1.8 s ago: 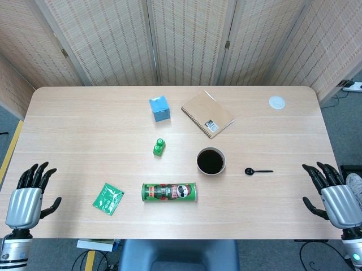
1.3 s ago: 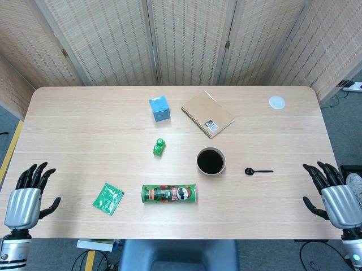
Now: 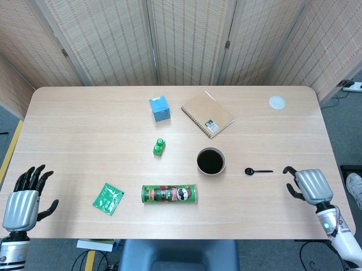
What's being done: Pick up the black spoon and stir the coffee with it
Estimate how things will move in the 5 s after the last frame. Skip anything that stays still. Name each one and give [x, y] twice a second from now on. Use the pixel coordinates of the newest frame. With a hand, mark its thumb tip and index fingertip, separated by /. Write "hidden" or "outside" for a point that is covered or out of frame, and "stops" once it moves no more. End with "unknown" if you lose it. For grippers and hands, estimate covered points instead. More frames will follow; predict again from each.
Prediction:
black spoon: [256, 171] [256, 171] [256, 171] [256, 171] [256, 171] [250, 170] [246, 169] [245, 171] [246, 173] stops
left robot hand: [57, 200]/[53, 172] [57, 202]/[53, 173] [56, 203]/[52, 175] [54, 204]/[50, 176] [54, 204]/[49, 176] [52, 206]/[48, 177] [52, 207]/[47, 178] stops
right robot hand: [288, 185]/[284, 172] [274, 178]/[268, 170] [260, 173]/[253, 169] [251, 172]/[245, 169] [250, 172]/[245, 170] [249, 176]/[244, 173] [251, 179]/[245, 175] [254, 180]/[248, 176] [259, 178]/[253, 174] stops

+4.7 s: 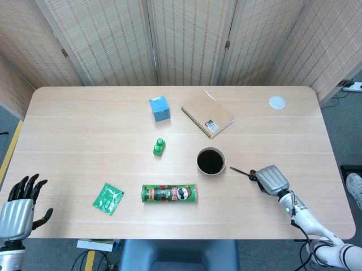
black spoon: [246, 174] [247, 174] [248, 182] [249, 182] [250, 182] [250, 182] [250, 182] [246, 181] [245, 180] stops
left robot hand: [51, 209]/[46, 181] [51, 209]/[46, 181] [51, 209]/[46, 182] [51, 209]/[47, 181] [52, 209]/[47, 181] [50, 210]/[45, 182] [48, 211]/[43, 183] [48, 211]/[42, 183] [48, 212]/[43, 183] [47, 212]/[41, 184] [44, 213]/[38, 185]
right robot hand: [256, 179]/[251, 176] [260, 179]/[254, 176] [257, 178]/[252, 174] [255, 190]/[248, 173] [252, 195]/[244, 178] [250, 195]/[243, 183] [249, 192]/[242, 182] [241, 186]/[235, 179] [239, 184]/[235, 179] [238, 184]/[233, 180] [236, 185]/[231, 180]

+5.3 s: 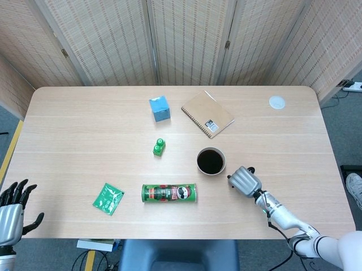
black spoon: [244, 176] [245, 175] [243, 170] [227, 164] [214, 160] [210, 161] stops
left robot hand: [42, 213]/[36, 185] [42, 214]/[36, 185] [42, 214]/[35, 185] [42, 213]/[35, 185] [39, 214]/[32, 186] stops
right robot hand: [235, 185]/[230, 180] [236, 183]/[232, 178] [236, 176]/[233, 172] [221, 169]/[220, 164] [208, 165]/[206, 159] [205, 167]/[202, 160] [206, 164]/[203, 157] [205, 165]/[202, 158] [207, 164]/[204, 157] [205, 165]/[202, 159] [208, 163]/[205, 157]

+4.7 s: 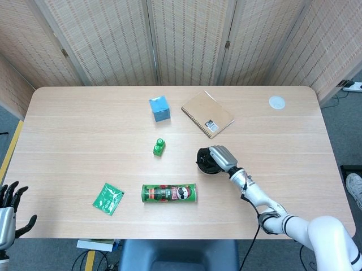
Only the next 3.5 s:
black spoon: [206, 163] [214, 159] [213, 162] [213, 163] [211, 166] [208, 169] stops
left robot hand: [35, 216]/[28, 187] [37, 215]/[30, 186] [37, 215]/[30, 187] [38, 216]/[30, 187] [40, 215]/[33, 186] [45, 213]/[39, 184] [54, 208]/[50, 180] [59, 205]/[55, 177]
right robot hand: [203, 167]/[199, 161] [211, 161]/[208, 155] [209, 165]/[206, 159] [209, 167]/[206, 160] [214, 169]/[210, 153] [232, 170]/[228, 148] [272, 174]/[270, 153] [298, 184]/[298, 152]

